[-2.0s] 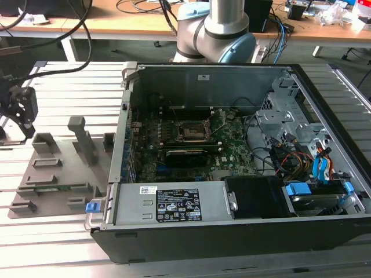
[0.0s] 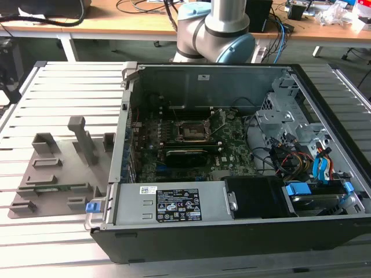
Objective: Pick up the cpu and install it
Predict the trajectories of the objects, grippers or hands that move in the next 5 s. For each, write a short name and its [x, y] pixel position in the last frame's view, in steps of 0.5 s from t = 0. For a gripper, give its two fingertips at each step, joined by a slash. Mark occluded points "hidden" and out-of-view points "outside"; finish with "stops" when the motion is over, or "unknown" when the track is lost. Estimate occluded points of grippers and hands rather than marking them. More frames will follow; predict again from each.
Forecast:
silver square CPU chip: [1, 99] [0, 90] [0, 87] [4, 87] [15, 86] [28, 86] [41, 86] [53, 86] [65, 86] [78, 86] [90, 86]
gripper: [26, 115]/outside [21, 107]/outside [20, 106]/outside [27, 105]/[1, 107] [40, 104]/[14, 106] [55, 103]/[29, 105] [66, 103]/[40, 105] [76, 102]/[51, 104] [89, 102]/[64, 104] [101, 101]/[76, 103] [111, 101]/[86, 103]

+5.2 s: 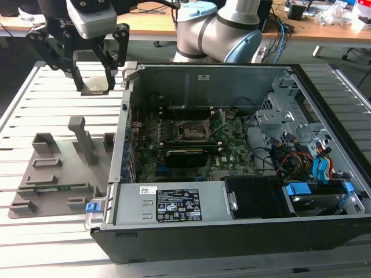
silver square CPU chip: [95, 86] [106, 85] [115, 85] [125, 85] [138, 85] [150, 85] [164, 85] [176, 85] [186, 85] [194, 88] [199, 89]
gripper: [115, 101]/[90, 103] [124, 100]/[100, 102] [133, 100]/[109, 102] [143, 99]/[119, 101] [152, 99]/[129, 101] [165, 98]/[142, 100] [179, 97]/[156, 99] [189, 97]/[165, 99] [197, 97]/[174, 99] [206, 99]/[183, 100] [208, 101]/[186, 102]

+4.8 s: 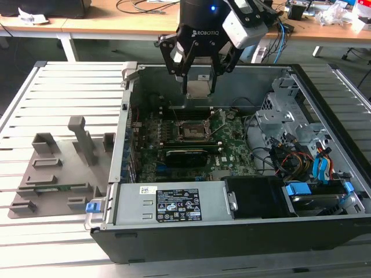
silver square CPU chip: [198, 89] [200, 90] [201, 90] [202, 91] [204, 92] [205, 94] stops
gripper: [207, 100]/[185, 102] [209, 100]/[187, 102] [209, 100]/[187, 102] [210, 101]/[188, 103] [212, 102]/[190, 103] [215, 103]/[194, 105] [216, 105]/[194, 107] [215, 104]/[194, 105] stops

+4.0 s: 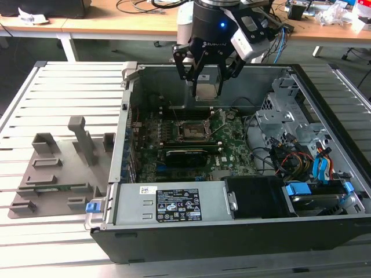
silver square CPU chip: [206, 92] [206, 93] [206, 94] [206, 95] [205, 96] [204, 97] [204, 99] stops
gripper: [214, 101]/[194, 102] [214, 100]/[194, 102] [214, 102]/[194, 103] [214, 104]/[194, 105] [213, 105]/[194, 106] [212, 104]/[193, 105] [212, 105]/[193, 107] stops

